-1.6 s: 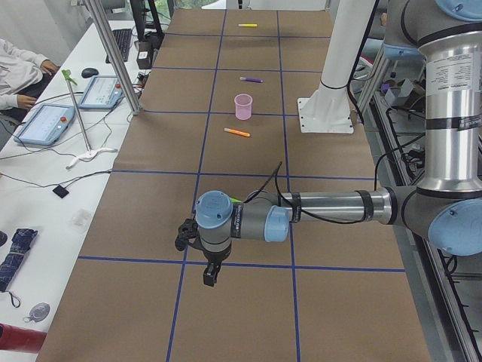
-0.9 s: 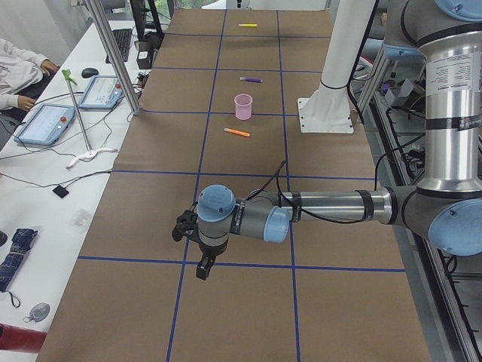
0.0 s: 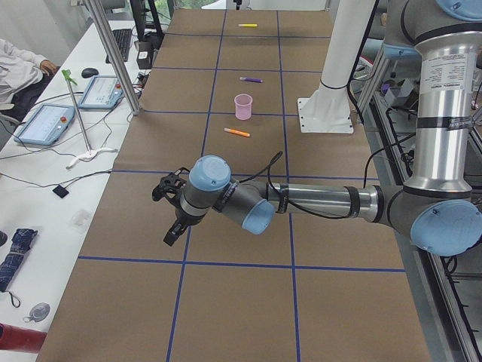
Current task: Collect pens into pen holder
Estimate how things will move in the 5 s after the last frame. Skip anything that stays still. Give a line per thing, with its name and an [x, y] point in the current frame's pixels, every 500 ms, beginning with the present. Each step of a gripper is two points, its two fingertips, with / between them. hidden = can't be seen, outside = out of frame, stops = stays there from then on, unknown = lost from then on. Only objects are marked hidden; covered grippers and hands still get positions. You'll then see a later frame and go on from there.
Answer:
yellow pen: [248, 25] [248, 25] [248, 25] [248, 25] [248, 25] [248, 25] [248, 25] [246, 24] [238, 21] [225, 21] [213, 23]
robot's left gripper: [171, 241]/[189, 220] [169, 237]/[187, 216] [168, 235]/[186, 215] [168, 235]/[186, 214] [168, 234]/[186, 214] [167, 234]/[186, 214] [168, 234]/[186, 214] [167, 234]/[186, 214] [168, 234]/[187, 214] [169, 228]/[188, 208] [171, 220]/[190, 201]
robot's right gripper: [238, 11]/[235, 4] [243, 19]/[242, 12] [242, 21]/[242, 15] [240, 25]/[240, 19] [242, 26]/[242, 22] [242, 27]/[242, 23] [243, 28]/[243, 25] [244, 27]/[244, 26] [234, 24]/[234, 23] [216, 17]/[216, 16] [208, 23]/[208, 22]

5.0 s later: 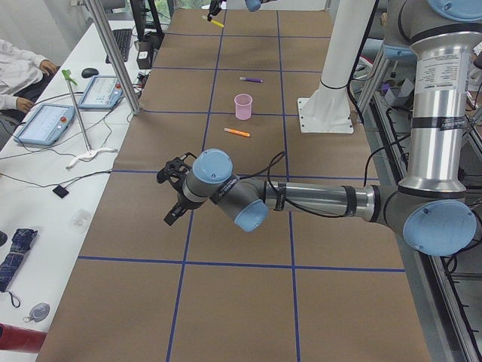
yellow pen: [213, 22] [221, 43] [229, 64] [237, 84] [239, 91] [241, 98] [243, 104] stops
robot's left gripper: [171, 220]/[190, 201] [171, 216]/[190, 198] [172, 215]/[191, 197] [173, 215]/[192, 197] [173, 215]/[192, 197] [173, 215]/[192, 196] [180, 209]/[195, 190] [193, 202]/[205, 183] [205, 200]/[213, 183] [209, 198]/[216, 185] [212, 197]/[216, 189]
robot's right gripper: [208, 22]/[208, 21] [208, 44]/[207, 44] [219, 70]/[218, 69] [232, 82]/[231, 80] [236, 89]/[235, 87] [239, 90]/[234, 84] [225, 87]/[220, 78] [207, 69]/[206, 61] [203, 42]/[203, 36] [204, 37]/[203, 31] [204, 37]/[203, 31]

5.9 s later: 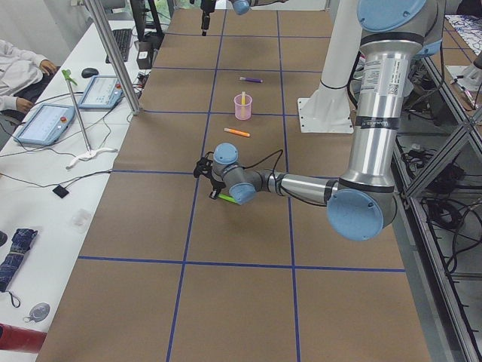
green pen: [227, 198] [225, 186] [224, 170] [229, 130] [235, 96] [241, 88] [241, 95] [242, 102] stops
robot's left gripper: [216, 196]/[218, 193] [216, 192]/[218, 189] [209, 164]/[211, 162] [204, 112]/[207, 110] [227, 80]/[229, 78] [230, 74]/[233, 72] [229, 81]/[231, 79] [227, 85]/[237, 78] [226, 86]/[240, 77] [221, 93]/[234, 85] [211, 107]/[223, 96]
robot's right gripper: [204, 37]/[203, 31] [204, 37]/[203, 30] [204, 37]/[203, 31] [203, 36]/[202, 30] [203, 36]/[202, 30] [202, 36]/[202, 30] [202, 36]/[201, 30] [202, 36]/[201, 30] [203, 36]/[202, 30] [207, 38]/[207, 32] [221, 55]/[223, 49]

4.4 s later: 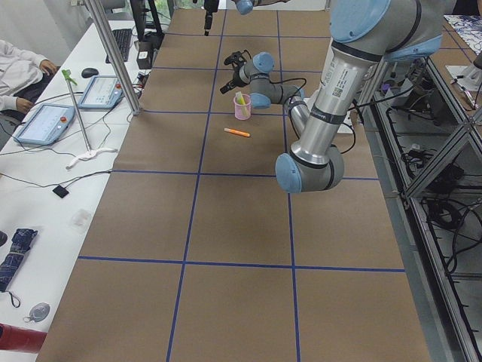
robot's left gripper: [222, 92]/[235, 83] [212, 106]/[224, 95] [207, 108]/[218, 96] [207, 106]/[219, 94] [208, 106]/[219, 94] [208, 106]/[219, 94] [208, 107]/[219, 95] [208, 109]/[219, 97] [207, 112]/[218, 100] stops
robot's right gripper: [206, 37]/[206, 31] [219, 54]/[221, 47] [237, 69]/[239, 61] [244, 81]/[246, 73] [246, 82]/[247, 77] [247, 81]/[247, 79] [242, 78]/[243, 77] [226, 73]/[226, 72] [226, 71]/[226, 70] [232, 81]/[232, 79] [232, 85]/[233, 80]

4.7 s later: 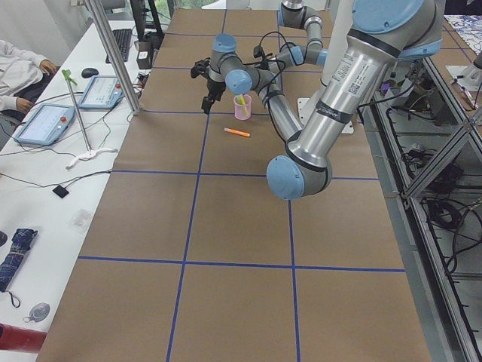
orange pen: [237, 132] [237, 132] [237, 132] [237, 132] [237, 132] [237, 132] [237, 132] [237, 131] [235, 118] [233, 104] [228, 87]
robot's left gripper: [207, 114]/[217, 102] [207, 114]/[217, 102] [212, 115]/[223, 103] [221, 122]/[230, 112] [221, 130]/[230, 119] [227, 132]/[234, 122] [232, 133]/[237, 125] [233, 133]/[236, 128] [233, 129]/[235, 127] [228, 102]/[230, 100] [224, 84]/[226, 82]
robot's right gripper: [232, 83]/[232, 81] [234, 86]/[235, 78] [223, 83]/[226, 74] [210, 62]/[212, 54] [205, 39]/[206, 32] stops

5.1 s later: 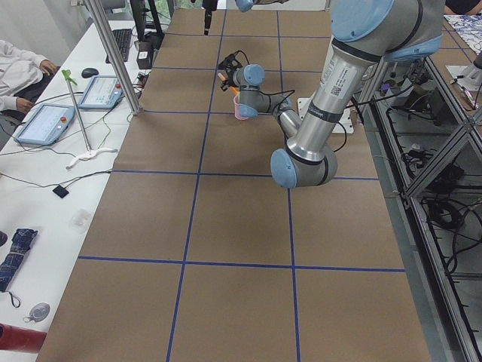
orange pen: [227, 84] [233, 87] [238, 98] hidden hidden hidden [240, 104] stops
robot's left gripper: [224, 83]/[227, 81] [230, 85]/[232, 83] [230, 88]/[237, 82] [227, 89]/[240, 79] [212, 99]/[225, 89] [192, 126]/[206, 116] [175, 171]/[192, 157] [182, 232]/[197, 211] [205, 267]/[215, 240] [219, 272]/[226, 244] [222, 271]/[227, 243]
robot's right gripper: [206, 36]/[206, 29] [206, 36]/[206, 29] [206, 36]/[206, 29] [205, 35]/[206, 28] [205, 27]/[204, 20] [211, 16]/[209, 9] [223, 6]/outside [239, 4]/outside stops

